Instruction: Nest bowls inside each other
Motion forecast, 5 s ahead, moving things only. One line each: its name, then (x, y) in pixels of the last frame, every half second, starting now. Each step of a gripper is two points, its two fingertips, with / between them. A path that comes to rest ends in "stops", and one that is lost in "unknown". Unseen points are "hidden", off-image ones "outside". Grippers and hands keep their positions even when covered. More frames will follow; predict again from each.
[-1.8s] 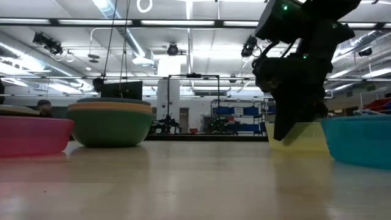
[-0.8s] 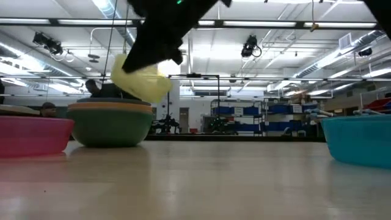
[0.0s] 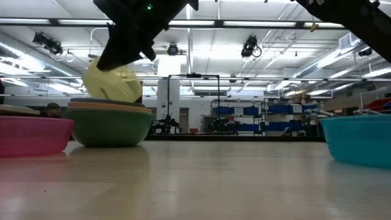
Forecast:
teal translucent bowl: (373, 141) (373, 141) (373, 141) (373, 141) (373, 141) (345, 141) (231, 82) (148, 50) (112, 64) hidden hidden
robot's right gripper: (100, 69)/(102, 70) (141, 90)/(144, 95) (250, 13)/(244, 23) (340, 56)/(328, 62) outside (377, 165)/(366, 166) (204, 77)/(204, 77) (134, 37)/(134, 37) (96, 58)/(96, 58) (101, 85)/(105, 87) (113, 57)/(118, 63)

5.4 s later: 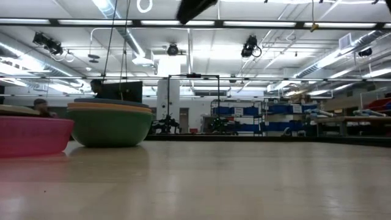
pink translucent bowl: (26, 136) (26, 136) (26, 136) (26, 136) (25, 136) (24, 137) (27, 135) (46, 108) (89, 68) (114, 84) (112, 99)
robot's left gripper: outside (32, 27)/(38, 25) outside outside outside/(2, 114) outside (4, 133)/(5, 133) (23, 95)/(23, 95) (99, 45)/(99, 45) (97, 76)/(97, 76) (95, 82)/(99, 85)
robot's right gripper: (177, 22)/(179, 25) outside outside outside outside outside outside outside outside (242, 23)/(243, 22) (243, 26)/(243, 26)

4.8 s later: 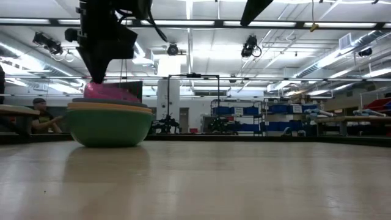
purple translucent bowl: hidden hidden hidden hidden hidden hidden (169, 47) (143, 55) (123, 79) hidden hidden
robot's left gripper: (98, 82)/(100, 83) (92, 83)/(98, 86) (87, 44)/(92, 42) (67, 16)/(71, 8) (85, 11)/(91, 3) (93, 8)/(99, 1) outside outside outside outside outside
robot's right gripper: (243, 26)/(243, 26) (254, 32)/(254, 30) (323, 32)/(324, 35) outside outside outside (191, 31)/(191, 31) (125, 50)/(125, 50) (102, 67)/(104, 68) (103, 66)/(109, 69) (122, 75)/(127, 80)

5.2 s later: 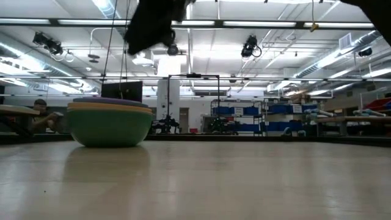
robot's left gripper: outside outside outside outside outside (86, 1)/outside (86, 37)/(94, 34) (84, 55)/(93, 53) (69, 54)/(77, 51) (62, 56)/(70, 52) (67, 90)/(75, 85)
robot's right gripper: (128, 44)/(129, 54) outside outside outside outside outside outside outside outside outside/(283, 7) outside/(283, 6)

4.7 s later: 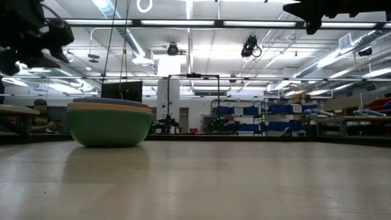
robot's left gripper: (61, 66)/(69, 62) (71, 91)/(78, 86) (75, 39)/(82, 33) (67, 32)/(73, 26) (66, 53)/(73, 47) (66, 65)/(72, 59) (57, 48)/(65, 44) (41, 41)/(50, 37) (39, 47)/(48, 44) (34, 53)/(43, 49) (49, 72)/(58, 67)
robot's right gripper: outside/(283, 7) (287, 5)/(282, 15) outside outside outside/(317, 2) (315, 13)/(308, 24) (315, 13)/(308, 23) (316, 12)/(308, 22) outside/(313, 6) outside (318, 21)/(309, 31)

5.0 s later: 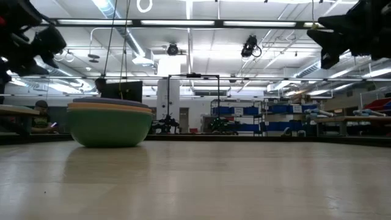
robot's left gripper: (49, 72)/(58, 67) (61, 79)/(70, 76) (65, 83)/(72, 77) (71, 74)/(76, 66) (74, 85)/(82, 81) (73, 83)/(81, 84) (107, 80)/(107, 75) (98, 37)/(88, 27) (93, 45)/(82, 35) (87, 44)/(73, 37) (87, 44)/(73, 36)
robot's right gripper: (318, 21)/(309, 31) (319, 46)/(309, 55) (318, 51)/(309, 59) (318, 51)/(309, 59) (317, 52)/(308, 60) (315, 55)/(307, 62) (313, 67)/(305, 73) (353, 31)/(333, 40) (356, 26)/(335, 35) (326, 45)/(313, 52) (326, 44)/(313, 51)

